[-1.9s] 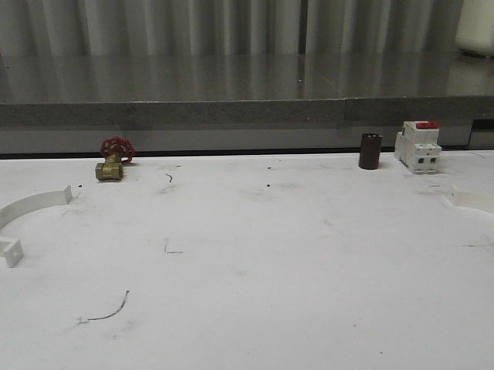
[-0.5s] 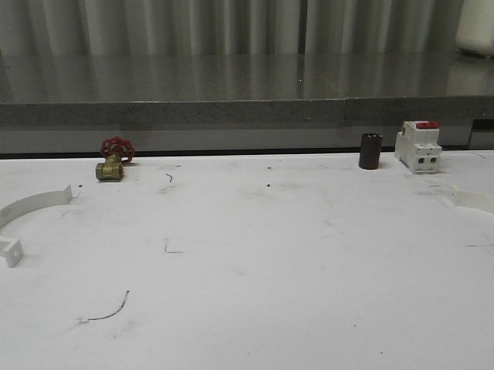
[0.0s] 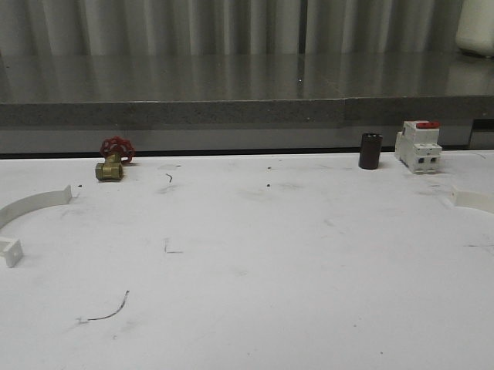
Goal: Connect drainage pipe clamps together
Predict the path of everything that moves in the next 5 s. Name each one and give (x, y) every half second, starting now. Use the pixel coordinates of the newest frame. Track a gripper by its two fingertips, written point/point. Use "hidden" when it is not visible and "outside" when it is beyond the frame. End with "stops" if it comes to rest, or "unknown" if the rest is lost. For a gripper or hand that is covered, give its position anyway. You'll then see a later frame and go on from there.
white half-ring pipe clamp: (17, 223) (17, 223) (17, 223) (17, 223) (20, 219) (25, 212) (31, 204) (181, 157) (270, 200) (268, 211) (266, 218)
robot's left gripper: outside outside outside outside outside/(11, 213) outside/(6, 230) (2, 211)/(15, 211) (142, 162)/(155, 163) (240, 205)/(254, 205) (237, 219)/(251, 219) (232, 219)/(255, 218)

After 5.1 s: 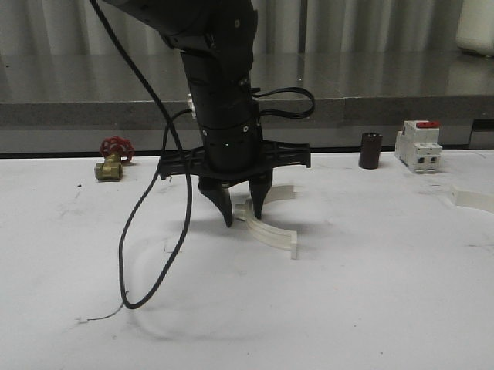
white half-ring pipe clamp: (486, 210) (486, 210) (486, 210) (486, 210) (486, 210) (486, 210) (486, 210) (488, 209) (490, 209) (489, 208) (429, 173)
robot's left gripper: (233, 218)/(257, 217) (230, 139)/(253, 142) (147, 18)/(169, 23) outside outside outside stops
robot's right gripper: outside outside outside outside outside outside outside outside outside outside (449, 169)/(469, 171)

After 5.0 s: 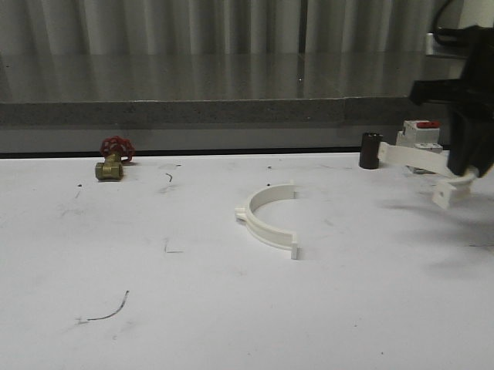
white half-ring pipe clamp: (431, 173) (362, 166) (351, 176) (340, 186) (332, 193) (336, 192) (335, 195) (327, 212) (324, 218) stops
robot's right gripper: (453, 172)/(473, 174) (382, 161)/(403, 161) (363, 191)/(383, 193) (355, 189)/(374, 191) (347, 191)/(366, 193) (361, 194)/(381, 194) (351, 191)/(370, 191) (343, 213)/(362, 214) (340, 213)/(359, 215) (339, 213)/(358, 215) (333, 210)/(360, 213)

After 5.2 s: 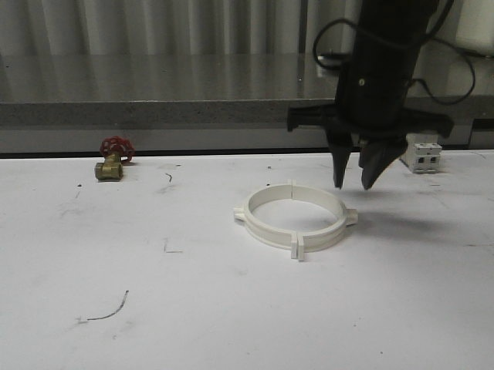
robot's right gripper: (338, 183)/(365, 185) (409, 74)/(438, 73) outside outside stops

